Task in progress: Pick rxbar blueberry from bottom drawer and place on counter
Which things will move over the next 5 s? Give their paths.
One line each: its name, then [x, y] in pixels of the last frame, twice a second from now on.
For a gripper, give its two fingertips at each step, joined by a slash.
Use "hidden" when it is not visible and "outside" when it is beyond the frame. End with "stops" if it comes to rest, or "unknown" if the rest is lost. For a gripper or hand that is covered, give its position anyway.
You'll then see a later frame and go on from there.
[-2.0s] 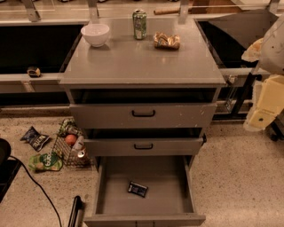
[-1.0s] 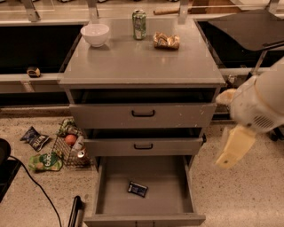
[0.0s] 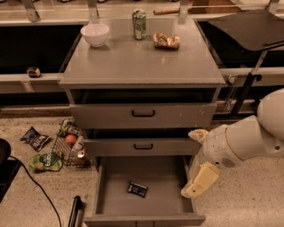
robot gripper: [189, 134]/[184, 194] [179, 143]/[175, 197] [166, 154]/[165, 203] [155, 163]/[154, 209] [155, 164]/[153, 208] [155, 167]/[152, 207] [152, 172]/[146, 209] [151, 175]/[143, 209] [149, 176]/[139, 209] [147, 176]/[136, 207] [144, 177]/[132, 205]

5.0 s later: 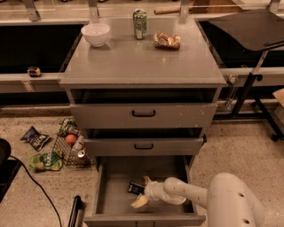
dark blue rxbar blueberry: [138, 189] [138, 189] [138, 189] [138, 189] [138, 188] [141, 183] [145, 178] [141, 180] stops
robot gripper: [144, 177]/[132, 205] [144, 177]/[132, 205] [143, 178]/[132, 202] [141, 181]/[133, 197] [139, 183]/[134, 193] [142, 178]/[138, 188] [146, 172]/[142, 183] [142, 175]/[138, 186] [139, 175]/[137, 187] [138, 173]/[138, 188] [138, 173]/[140, 189]

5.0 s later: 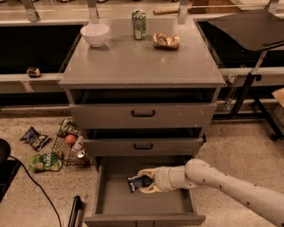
dark blue rxbar blueberry: [141, 182] [145, 180] [149, 179] [168, 165] [180, 155] [186, 146] [186, 138] [186, 112] [186, 94] [186, 78] [181, 63]
robot gripper: [138, 173]/[140, 189] [142, 172]/[144, 188] [146, 170]/[148, 186] [164, 156]/[168, 172] [176, 146]/[181, 161] [182, 138]/[187, 153] [183, 130]/[190, 145] [181, 106]/[188, 118] [180, 91]/[187, 100] [178, 77]/[184, 85] [172, 62]/[178, 70]

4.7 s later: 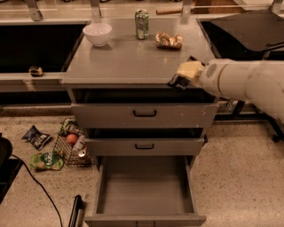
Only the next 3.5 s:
dark blue rxbar blueberry: [185, 73] [178, 58] [171, 42] [165, 34] [162, 41] [159, 47] [158, 55] [159, 60]
robot gripper: [177, 72]/[183, 80] [170, 57]/[176, 65] [162, 42]/[169, 49] [157, 34]/[163, 41] [154, 40]/[162, 46] [151, 47]/[161, 52] [150, 51]/[166, 56] [150, 52]/[170, 59]

